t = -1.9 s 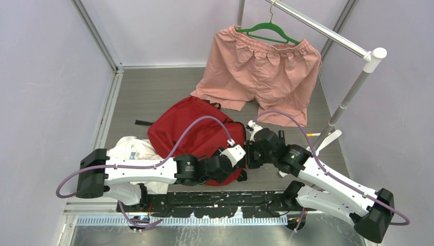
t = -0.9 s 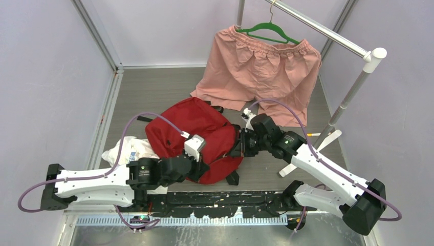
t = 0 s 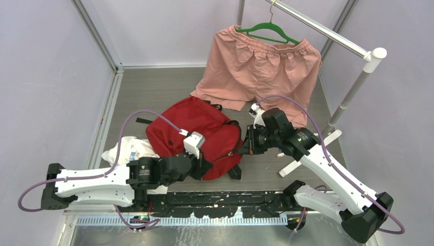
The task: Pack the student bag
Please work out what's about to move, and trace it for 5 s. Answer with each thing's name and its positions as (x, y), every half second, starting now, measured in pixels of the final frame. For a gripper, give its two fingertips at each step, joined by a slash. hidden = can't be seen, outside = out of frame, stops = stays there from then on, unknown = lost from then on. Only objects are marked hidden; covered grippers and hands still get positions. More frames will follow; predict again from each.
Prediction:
red backpack: (195, 137) (193, 146) stops
robot's left gripper: (210, 164)/(210, 164) (192, 174)/(192, 175) (193, 172)/(202, 178) (200, 174)/(209, 182) (198, 170)/(207, 178) (204, 180)/(210, 186) (205, 181)/(207, 183) (202, 179)/(211, 187) (207, 181)/(207, 182) (197, 179)/(197, 179) (197, 176)/(197, 177)
robot's right gripper: (241, 150)/(241, 150) (240, 133)/(250, 134) (231, 148)/(235, 150) (221, 131)/(221, 131) (230, 137)/(242, 138) (220, 183)/(232, 183) (213, 183)/(218, 183) (218, 182)/(218, 182) (224, 181)/(224, 181) (239, 164)/(239, 164) (241, 149)/(241, 149)

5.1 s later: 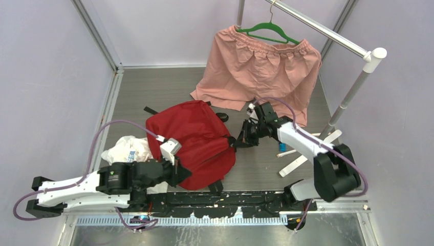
robot's left gripper: (190, 172)/(191, 173) (199, 170)/(208, 179) (221, 162)/(236, 178) (228, 172)/(229, 172) (217, 176)/(217, 176) (206, 175)/(207, 175) (209, 182)/(209, 182) (212, 182)/(213, 182) (199, 168)/(213, 181) (177, 160)/(195, 168) (175, 160)/(195, 164)
robot's right gripper: (235, 145)/(235, 145) (230, 149)/(230, 149) (231, 152)/(231, 152) (232, 153)/(232, 153) (233, 151)/(233, 151) (228, 143)/(228, 143) (229, 149)/(229, 149) (231, 137)/(231, 137) (235, 118)/(246, 120) (245, 133)/(259, 134) (248, 134)/(262, 136)

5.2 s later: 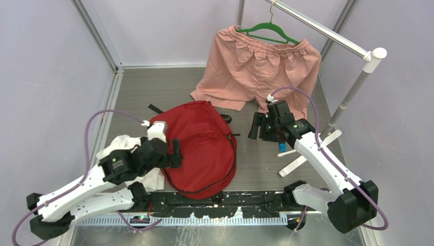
red backpack: (193, 149) (193, 149) (193, 149) (197, 148) (206, 144) stops
robot's left gripper: (162, 154)/(182, 156) (156, 160)/(177, 160) (155, 154)/(175, 152) (173, 158)/(185, 157) (192, 165)/(204, 168) (181, 150)/(195, 152) (180, 152)/(194, 155) (182, 155)/(195, 158) (186, 155)/(199, 158) (187, 156)/(200, 159) (190, 155)/(203, 158)
robot's right gripper: (249, 136)/(264, 138) (249, 136)/(263, 138) (250, 135)/(264, 137) (250, 136)/(265, 138) (250, 136)/(264, 138) (261, 137)/(277, 142) (278, 140)/(293, 151) (279, 142)/(292, 154) (270, 135)/(282, 146) (268, 133)/(281, 142) (271, 134)/(285, 144)

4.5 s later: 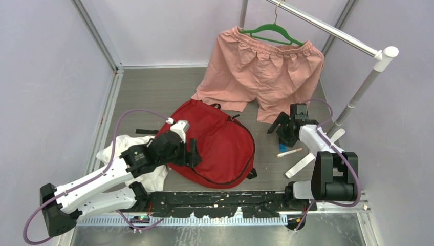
black marker with blue cap: (281, 141) (283, 141) (282, 141) (279, 141) (277, 140) (272, 136) (265, 131) (260, 128) (252, 129) (244, 129) (240, 130)
robot's left gripper: (187, 156)/(201, 159) (190, 155)/(203, 158) (187, 153)/(200, 156) (183, 153)/(197, 156) (185, 154)/(198, 157) (178, 144)/(196, 148) (178, 135)/(198, 139) (179, 136)/(198, 140) (192, 138)/(209, 144) (200, 143)/(217, 150) (185, 130)/(202, 133)
robot's right gripper: (269, 133)/(281, 142) (272, 134)/(286, 144) (274, 129)/(289, 140) (268, 131)/(282, 142) (269, 136)/(281, 142) (269, 137)/(274, 139) (262, 125)/(267, 128) (259, 121)/(263, 123) (245, 123)/(250, 125) (243, 123)/(247, 125) (231, 126)/(236, 128)

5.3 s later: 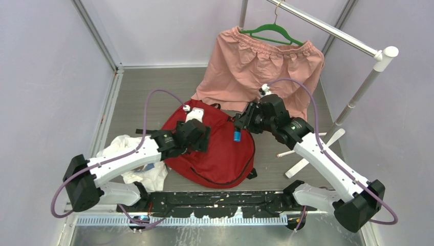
black marker with blue cap: (237, 130) (238, 130) (239, 130) (237, 131) (235, 132) (229, 133) (224, 134) (226, 130) stops
robot's left gripper: (188, 139)/(206, 143) (189, 135)/(206, 139) (187, 140)/(203, 143) (200, 143)/(216, 150) (197, 141)/(213, 148) (205, 136)/(219, 142) (197, 132)/(212, 138) (193, 130)/(209, 136) (194, 129)/(210, 134) (197, 129)/(211, 132) (203, 129)/(203, 129)
robot's right gripper: (235, 124)/(240, 125) (237, 124)/(242, 126) (236, 124)/(241, 126) (235, 125)/(239, 126) (232, 127)/(237, 128) (225, 136)/(230, 138) (221, 130)/(225, 131) (224, 125)/(228, 125) (223, 124)/(227, 125) (223, 124)/(227, 125) (219, 129)/(224, 129)

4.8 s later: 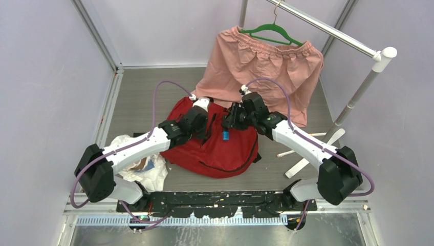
black marker with blue cap: (226, 129) (222, 132) (223, 136) (224, 136) (223, 134) (223, 132) (222, 131) (213, 127) (209, 131) (215, 136) (216, 136)
robot's left gripper: (203, 130)/(204, 130) (199, 126)/(208, 128) (203, 129)/(212, 131) (205, 130)/(207, 130) (202, 126)/(203, 126) (200, 127)/(208, 127) (201, 131)/(211, 132) (187, 128)/(199, 129) (180, 134)/(192, 134) (190, 137)/(201, 137) (198, 131)/(210, 133)
robot's right gripper: (222, 125)/(227, 126) (220, 128)/(224, 128) (222, 131)/(226, 132) (221, 132)/(226, 133) (220, 130)/(225, 131) (220, 128)/(224, 129) (219, 127)/(224, 127) (210, 123)/(215, 124) (205, 126)/(210, 127) (213, 131)/(218, 133) (214, 132)/(218, 134)

